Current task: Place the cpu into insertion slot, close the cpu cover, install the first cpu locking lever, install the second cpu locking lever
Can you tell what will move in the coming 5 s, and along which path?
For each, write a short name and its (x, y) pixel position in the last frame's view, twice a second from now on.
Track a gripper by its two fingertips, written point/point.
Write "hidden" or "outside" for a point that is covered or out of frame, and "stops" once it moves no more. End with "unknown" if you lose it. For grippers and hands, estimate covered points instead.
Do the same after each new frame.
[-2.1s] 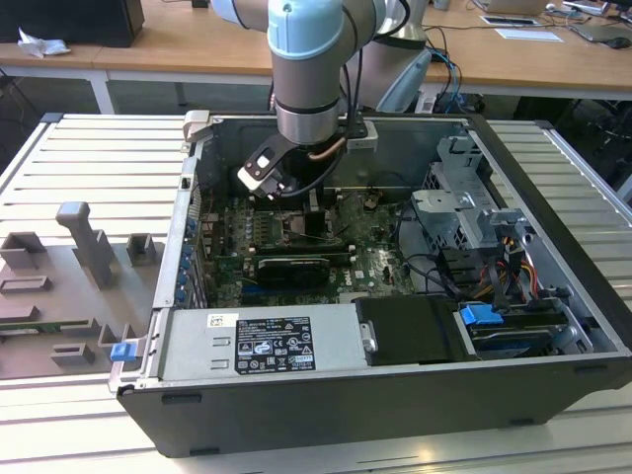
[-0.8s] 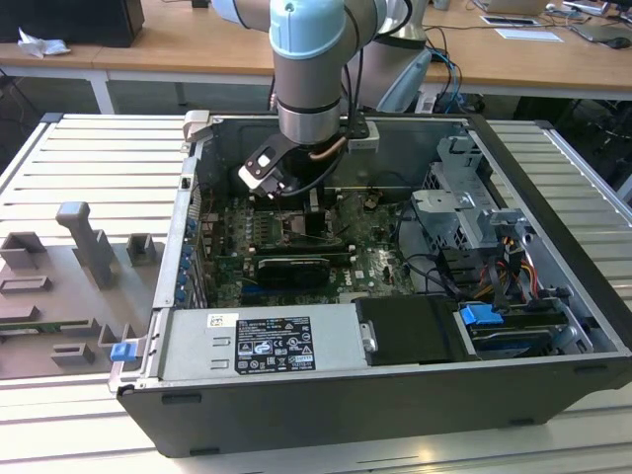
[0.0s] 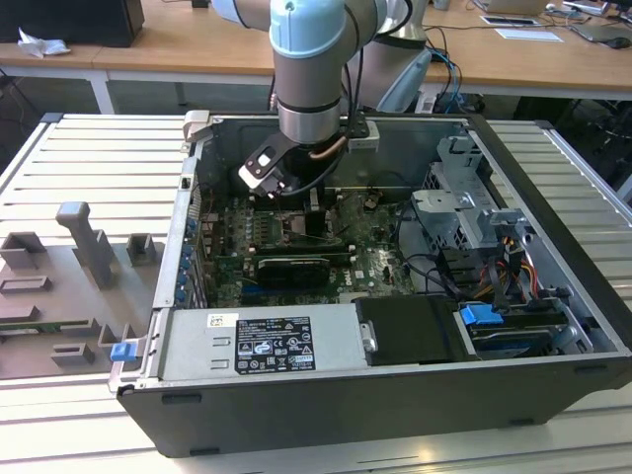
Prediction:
gripper: (314, 239)/(311, 216) (314, 233)/(312, 218) (313, 224)/(313, 223) (313, 222)/(313, 222) (313, 221)/(313, 221) (313, 219)/(313, 219) (313, 218)/(313, 218) (313, 216)/(313, 216) stops

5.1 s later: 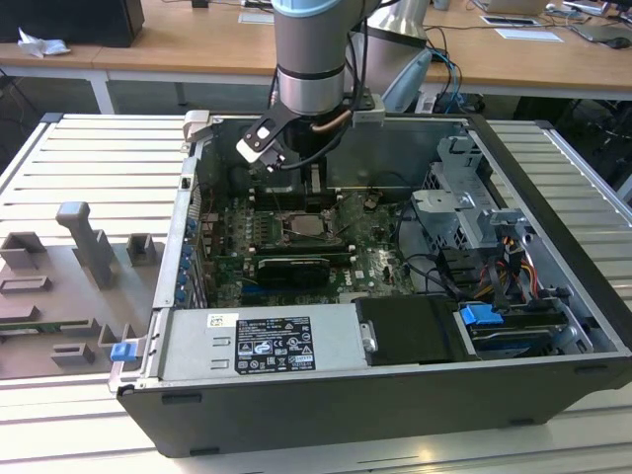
gripper: (314, 212)/(314, 212) (314, 211)/(314, 211) (314, 211)/(314, 211) (314, 210)/(314, 210) (314, 210)/(314, 209) (314, 209)/(314, 208) (314, 207)/(314, 207) (314, 206)/(314, 205) (314, 204)/(314, 203) (315, 201)/(315, 201) (315, 198)/(315, 198)

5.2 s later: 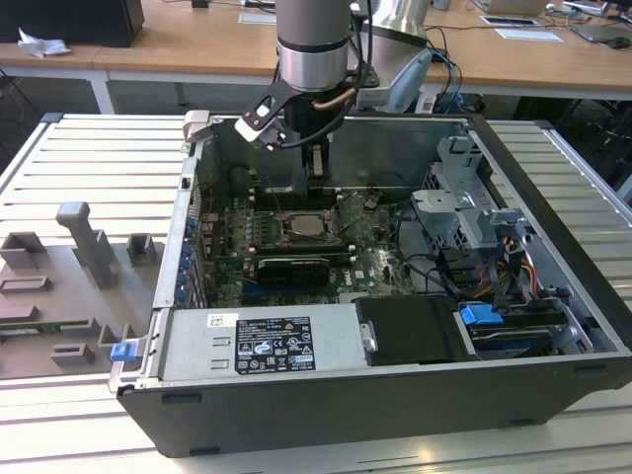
gripper: (316, 198)/(315, 198) (321, 197)/(321, 196) (324, 196)/(324, 196) (326, 196)/(326, 196) (328, 196)/(328, 196) (330, 196)/(330, 196) (333, 196)/(332, 196) (335, 196)/(335, 196) (341, 196)/(341, 196) (346, 196)/(346, 195) (356, 196)/(356, 195)

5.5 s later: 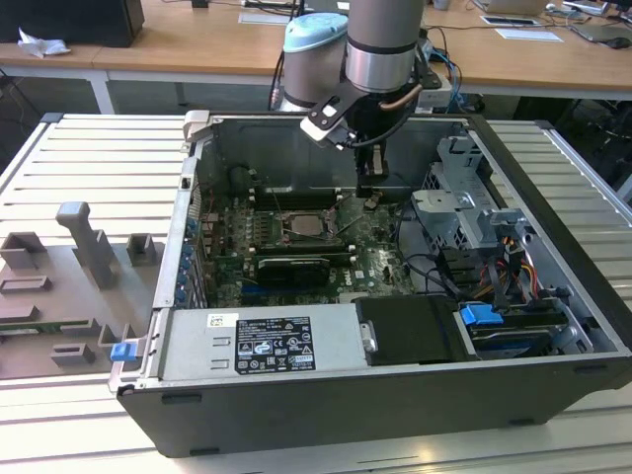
metal CPU cover frame: (344, 214) (344, 214) (344, 214) (344, 214) (344, 214) (343, 214) (342, 213) (340, 212) (336, 211) (332, 210) (327, 210)
gripper: (363, 196)/(363, 196) (368, 199)/(368, 199) (375, 200)/(375, 200) (374, 204)/(374, 204) (369, 205)/(369, 205) (369, 205)/(369, 205) (366, 205)/(366, 205) (362, 205)/(362, 205) (357, 206)/(357, 205) (351, 206)/(351, 206) (345, 206)/(345, 206)

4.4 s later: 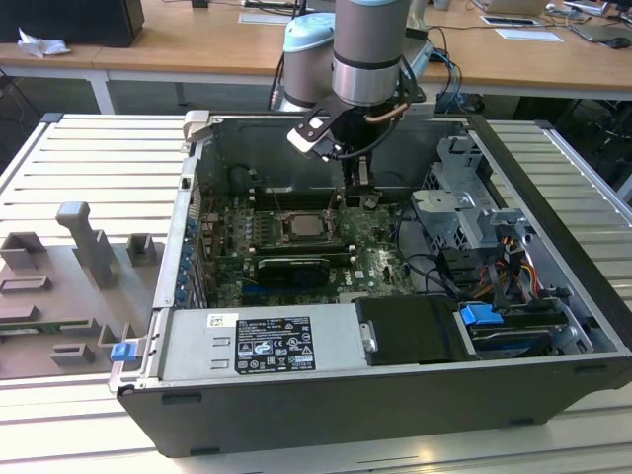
metal CPU cover frame: (333, 210) (328, 210) (323, 210) (313, 219) (307, 226) stops
gripper: (352, 206)/(352, 206) (347, 206)/(347, 206) (340, 206)/(340, 206) (334, 207)/(334, 206) (327, 208)/(327, 208) (320, 210)/(320, 210) (312, 213)/(312, 213) (305, 219)/(305, 218) stops

